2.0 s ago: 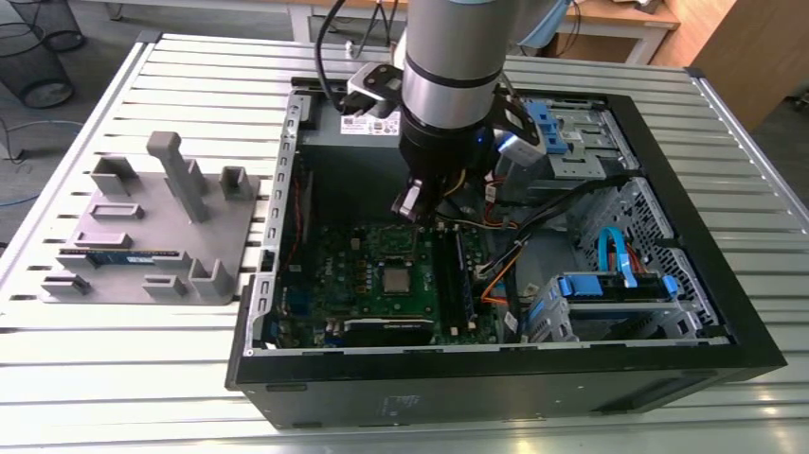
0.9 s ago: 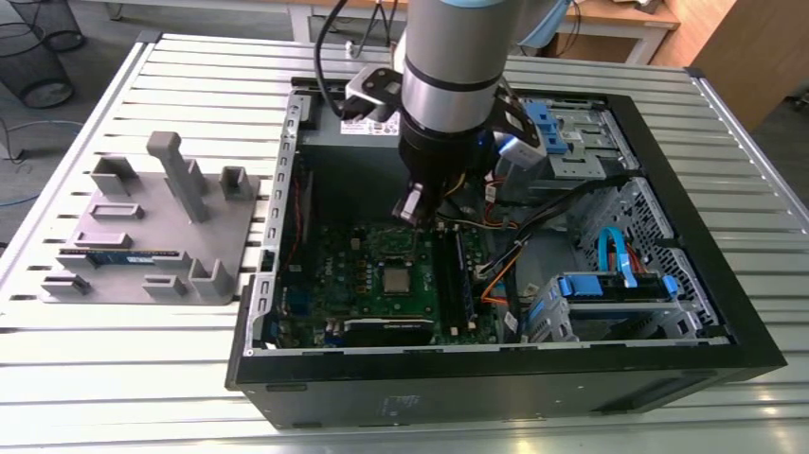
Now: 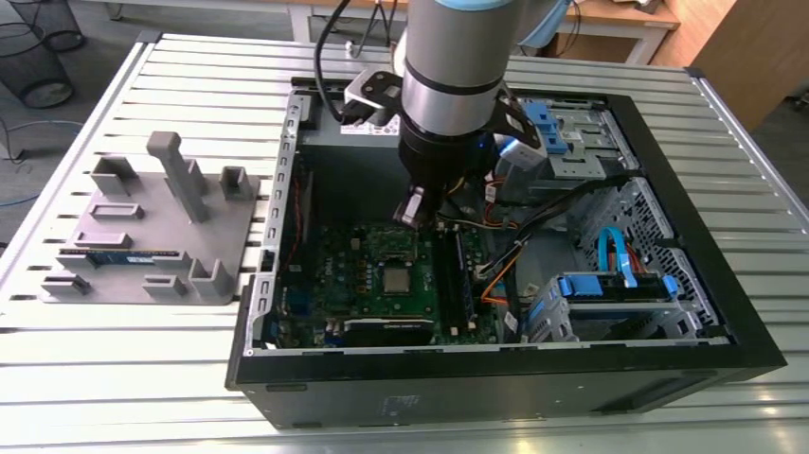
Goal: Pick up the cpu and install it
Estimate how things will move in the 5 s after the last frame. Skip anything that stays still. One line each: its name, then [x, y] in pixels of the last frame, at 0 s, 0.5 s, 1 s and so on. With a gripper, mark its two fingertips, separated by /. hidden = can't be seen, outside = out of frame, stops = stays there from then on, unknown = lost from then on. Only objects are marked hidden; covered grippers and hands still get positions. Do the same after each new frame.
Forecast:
metal CPU socket load plate: [397, 246] [397, 248] [397, 250] [397, 258] [396, 266] [396, 274] [396, 281] stops

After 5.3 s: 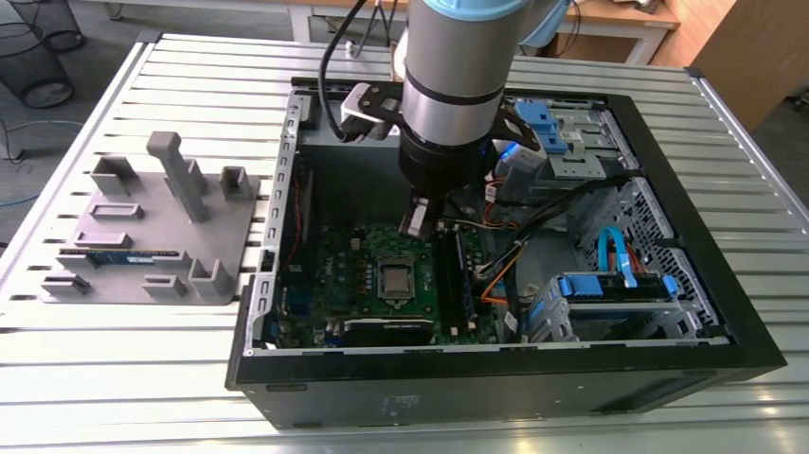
gripper: [426, 239]/[426, 240] [426, 239]/[426, 240] [426, 239]/[426, 240] [426, 239]/[426, 240] [425, 241]/[425, 242] [419, 244]/[419, 245] [413, 248]/[412, 249] [412, 255]/[412, 256] stops

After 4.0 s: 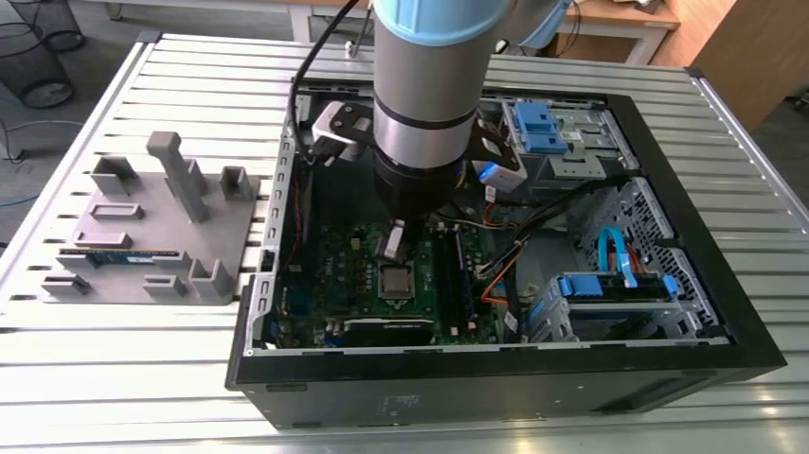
gripper: [409, 257]/[409, 257] [407, 258]/[407, 258] [406, 258]/[406, 259] [406, 258]/[406, 259] [406, 257]/[406, 257] [407, 254]/[406, 255] [406, 250]/[406, 251] [406, 246]/[406, 246] [407, 242]/[407, 242] stops

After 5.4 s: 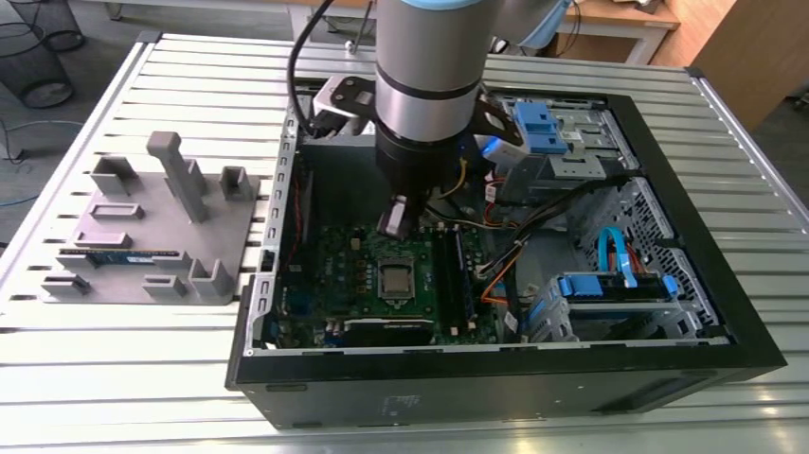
gripper: [410, 236]/[410, 236] [418, 235]/[418, 236] [424, 234]/[424, 234] [427, 230]/[427, 230] [428, 226]/[428, 227] [427, 221]/[427, 221] [427, 219]/[427, 220] [427, 215]/[427, 216] stops

